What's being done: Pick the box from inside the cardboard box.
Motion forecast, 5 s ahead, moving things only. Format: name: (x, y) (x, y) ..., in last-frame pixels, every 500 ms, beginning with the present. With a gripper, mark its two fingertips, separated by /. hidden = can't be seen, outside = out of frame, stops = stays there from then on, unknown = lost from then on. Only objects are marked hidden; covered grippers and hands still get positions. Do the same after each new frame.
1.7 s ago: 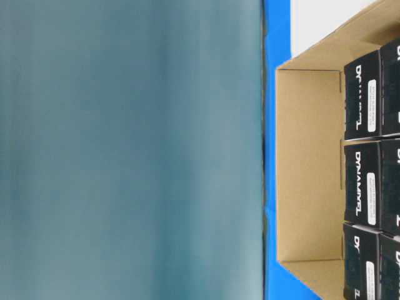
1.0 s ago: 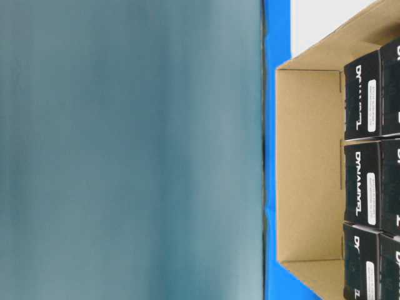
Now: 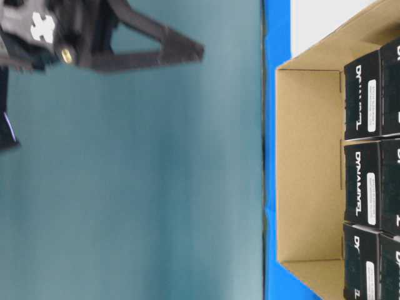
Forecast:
black Dynamixel box: (374, 98) (374, 98) (374, 98) (374, 98) (374, 98) (374, 98) (374, 98) (364, 100) (351, 103) (346, 104) (345, 104)
robot's right gripper: (190, 62)/(190, 62) (221, 101)/(220, 102) (228, 94)/(219, 112) (283, 111)/(275, 124) (328, 110)/(313, 123) (356, 114)/(333, 127) (365, 109)/(339, 122) (345, 115)/(323, 123) (325, 117)/(304, 124) (318, 118)/(297, 127) (274, 137)/(260, 145)

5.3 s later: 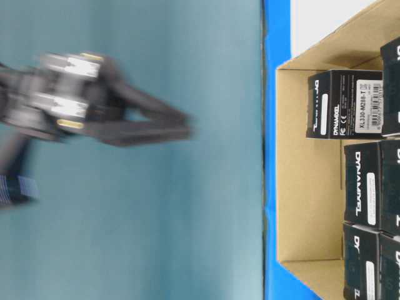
black Dynamixel box: (345, 104) (345, 104) (345, 104) (345, 104) (345, 104) (345, 104) (343, 103) (343, 103) (327, 104) (215, 92) (134, 36)
robot's right gripper: (192, 131)/(194, 144) (60, 82)/(83, 99) (84, 79)/(101, 99) (198, 106)/(194, 124) (283, 119)/(260, 129) (309, 119)/(281, 126) (346, 113)/(312, 119) (356, 117)/(321, 122) (353, 118)/(329, 122) (209, 107)/(205, 113) (131, 37)/(134, 50)

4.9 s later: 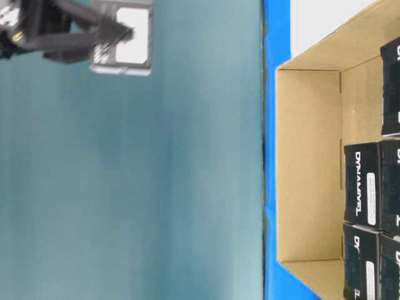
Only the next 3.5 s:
black Dynamixel box: (122, 37) (207, 25) (292, 13) (320, 7) (323, 4) stops
robot's right gripper: (122, 44)/(127, 55) (226, 0)/(217, 21) outside/(289, 19) (337, 6)/(315, 25) outside/(313, 25) (317, 14)/(288, 38) (202, 13)/(192, 34) outside/(153, 20)

